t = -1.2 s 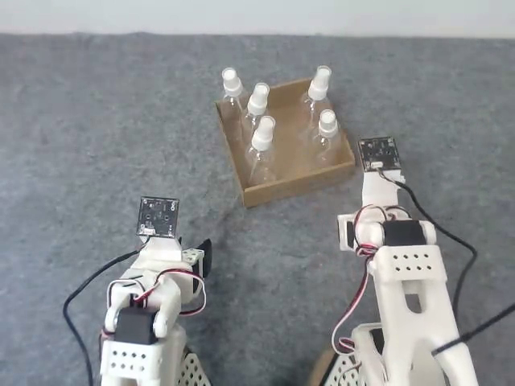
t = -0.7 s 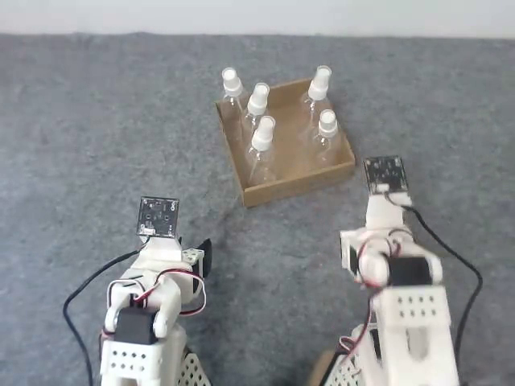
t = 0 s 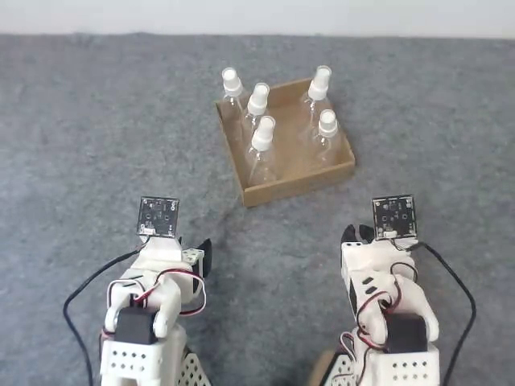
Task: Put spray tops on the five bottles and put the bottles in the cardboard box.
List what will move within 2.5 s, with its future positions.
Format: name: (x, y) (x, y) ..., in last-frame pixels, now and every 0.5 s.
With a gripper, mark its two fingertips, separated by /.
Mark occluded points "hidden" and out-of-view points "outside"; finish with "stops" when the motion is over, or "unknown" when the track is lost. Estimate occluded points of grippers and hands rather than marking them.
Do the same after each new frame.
right gripper: (351, 225)/(360, 225) (348, 232)/(358, 233) (350, 228)/(360, 228) (348, 253)/(359, 253) (348, 263)/(358, 264) (348, 263)/(358, 264)

